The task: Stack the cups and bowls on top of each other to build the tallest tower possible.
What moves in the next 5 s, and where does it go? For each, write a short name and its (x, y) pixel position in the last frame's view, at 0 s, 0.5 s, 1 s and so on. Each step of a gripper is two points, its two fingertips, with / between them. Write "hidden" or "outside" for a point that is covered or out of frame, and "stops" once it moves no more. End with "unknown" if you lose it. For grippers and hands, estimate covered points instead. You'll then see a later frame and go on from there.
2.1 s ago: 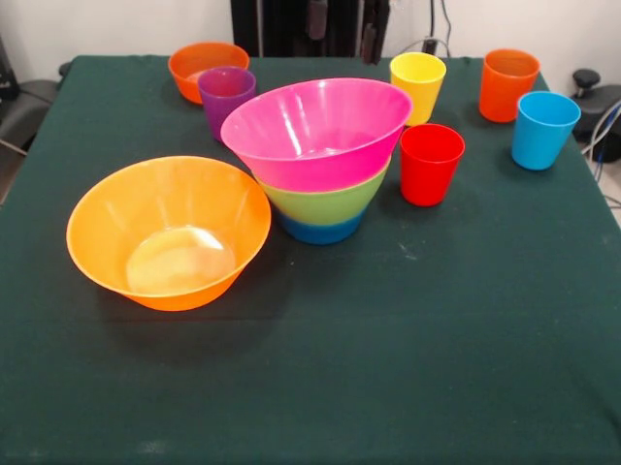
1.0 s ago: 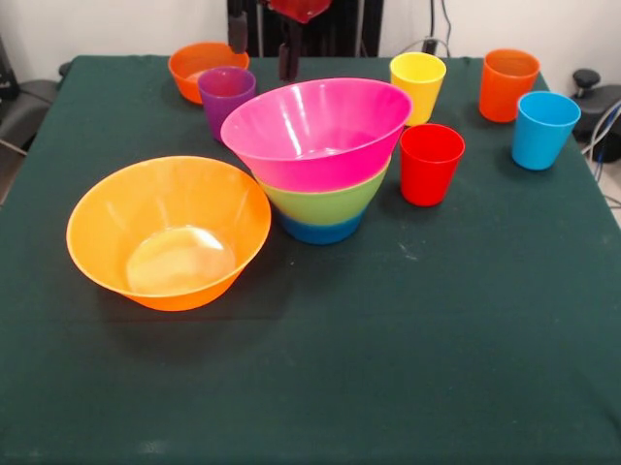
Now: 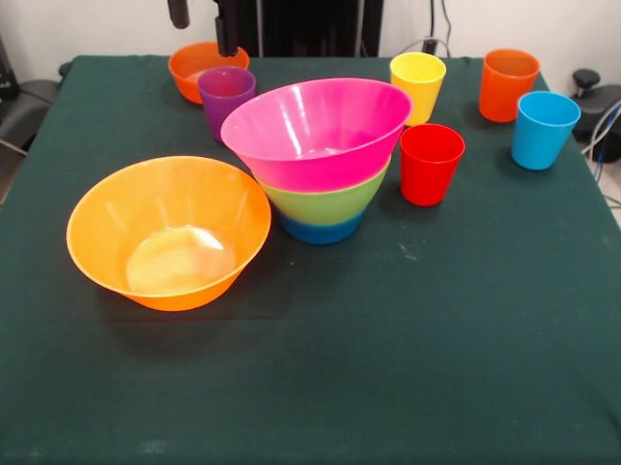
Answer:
robot gripper: (181, 26)/(228, 54) (157, 44)/(204, 73) (119, 63)/(166, 91) (114, 80)/(164, 111) (130, 104)/(184, 136) (126, 108)/(180, 141) (115, 121)/(169, 155) (105, 144)/(160, 178) (98, 168)/(155, 200) (96, 185)/(153, 216) (102, 194)/(158, 224)

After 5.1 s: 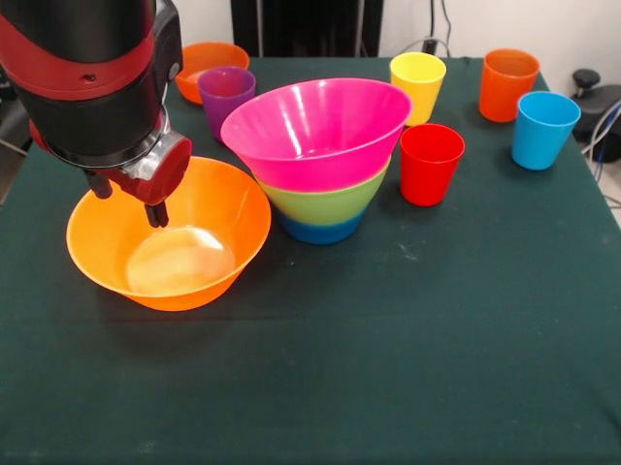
robot gripper: (104, 196)/(159, 225) (100, 193)/(156, 223) (88, 183)/(146, 213) (82, 184)/(141, 215) (77, 188)/(138, 219) (74, 192)/(137, 221) (78, 192)/(141, 218) (75, 174)/(136, 201) (52, 141)/(114, 169) (38, 122)/(99, 149) (48, 116)/(110, 142)

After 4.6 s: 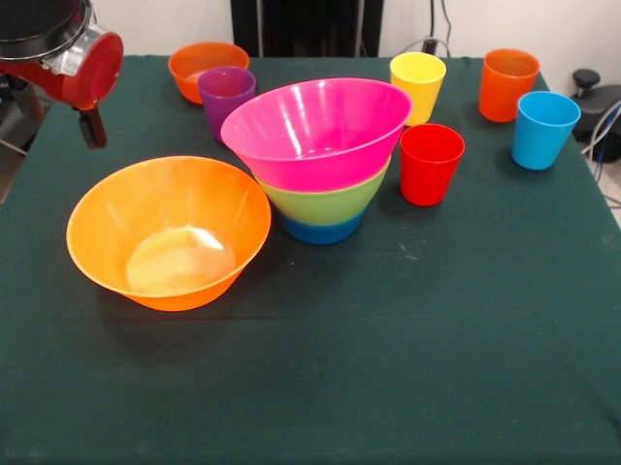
robot gripper: (36, 119)/(97, 146) (51, 115)/(114, 141) (56, 114)/(117, 140) (58, 115)/(119, 140) (61, 118)/(123, 143) (70, 115)/(132, 140) (82, 132)/(145, 157) (92, 152)/(155, 177) (101, 168)/(164, 192) (104, 174)/(165, 197) (97, 183)/(156, 205)

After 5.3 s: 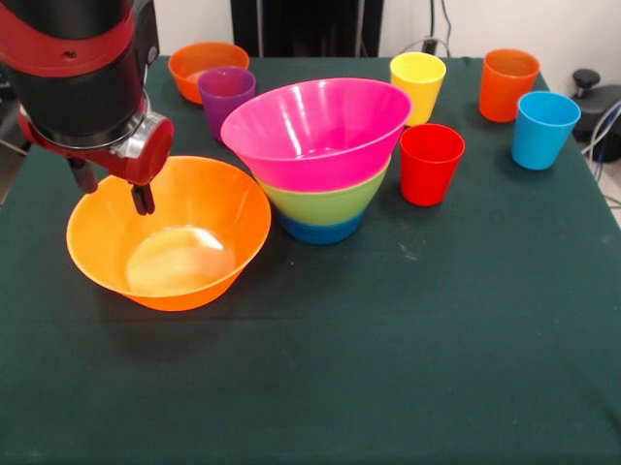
robot gripper: (89, 191)/(146, 212) (89, 193)/(145, 216) (84, 185)/(142, 208) (77, 176)/(135, 200) (68, 165)/(126, 189) (53, 156)/(109, 180) (48, 158)/(104, 182) (48, 163)/(103, 187) (40, 177)/(95, 201) (44, 192)/(99, 215) (57, 204)/(111, 226)

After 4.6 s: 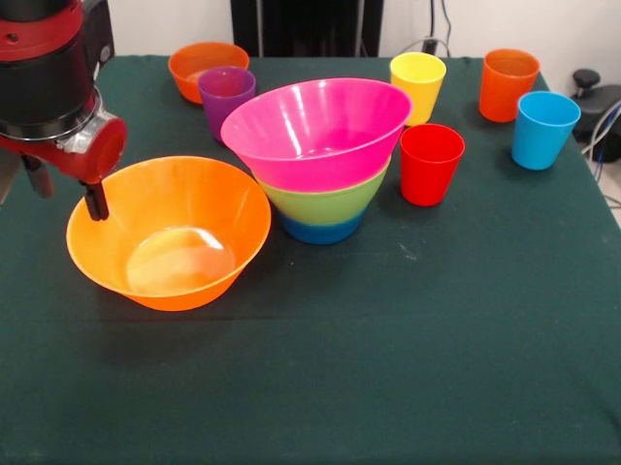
robot gripper: (45, 195)/(100, 218) (60, 206)/(114, 228) (72, 213)/(125, 235) (79, 227)/(130, 247) (85, 222)/(136, 241) (80, 202)/(132, 222) (72, 196)/(125, 217) (65, 193)/(118, 214) (51, 191)/(102, 213) (55, 196)/(105, 217) (76, 216)/(124, 235)

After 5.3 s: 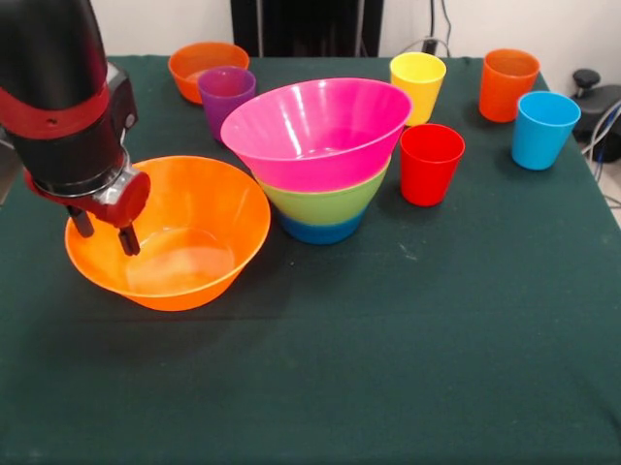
large orange bowl: (168, 232) (141, 234) stops
robot gripper: (86, 234)/(133, 253) (84, 247)/(126, 265) (93, 230)/(135, 246) (79, 199)/(124, 216) (84, 163)/(130, 179) (87, 146)/(131, 162) (72, 142)/(113, 157) (61, 141)/(101, 156) (63, 143)/(104, 158) (68, 142)/(110, 156) (70, 142)/(112, 156)

